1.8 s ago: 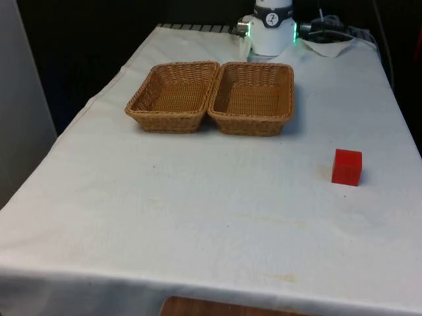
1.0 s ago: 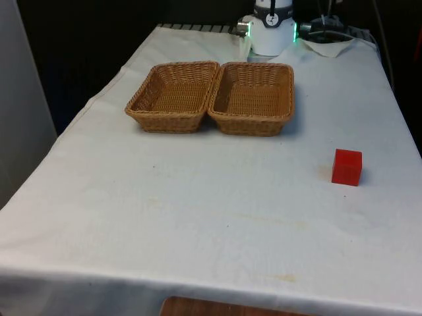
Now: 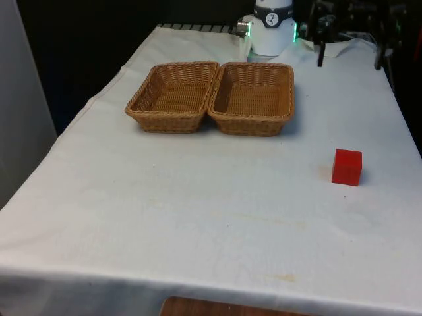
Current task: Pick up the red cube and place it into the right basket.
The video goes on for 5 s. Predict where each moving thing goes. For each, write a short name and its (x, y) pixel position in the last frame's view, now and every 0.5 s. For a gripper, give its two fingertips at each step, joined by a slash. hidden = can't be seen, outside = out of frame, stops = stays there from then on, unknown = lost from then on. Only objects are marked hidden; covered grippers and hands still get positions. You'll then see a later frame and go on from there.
red cube: (347, 167) (347, 167) (347, 167) (347, 167) (347, 167) (345, 167) (343, 167) (342, 167) (350, 161) (361, 132) (353, 100)
black two-finger gripper: (319, 66)/(377, 69) (348, 101)/(404, 107) (342, 115)/(396, 121) (335, 129)/(388, 135) (329, 144)/(380, 148) (328, 154)/(372, 158) (326, 165)/(364, 167) (325, 175)/(356, 177) (332, 169)/(365, 171) (343, 140)/(376, 142) (335, 109)/(368, 111)

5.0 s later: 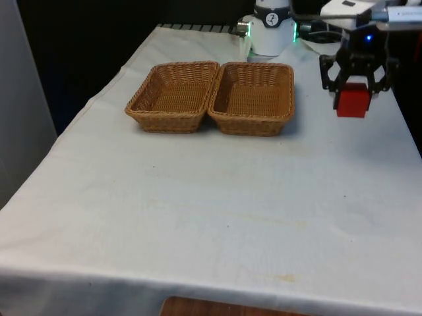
red cube: (353, 100) (334, 79) (314, 58) (300, 49) (281, 47) (258, 50) (236, 57) (214, 65) (195, 72) (179, 81) (171, 92)
black two-finger gripper: (335, 109)/(368, 111) (317, 88)/(349, 89) (298, 67)/(330, 68) (285, 58)/(316, 59) (267, 56)/(296, 56) (244, 58)/(272, 58) (223, 64)/(249, 66) (201, 70)/(226, 74) (183, 77)/(207, 82) (167, 86)/(190, 91) (159, 95)/(182, 102)

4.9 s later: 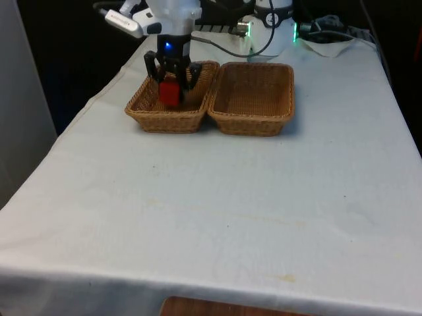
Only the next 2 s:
black two-finger gripper: (160, 95)/(181, 102) (155, 93)/(185, 101) (154, 89)/(189, 99) (161, 80)/(197, 89) (171, 70)/(210, 77)

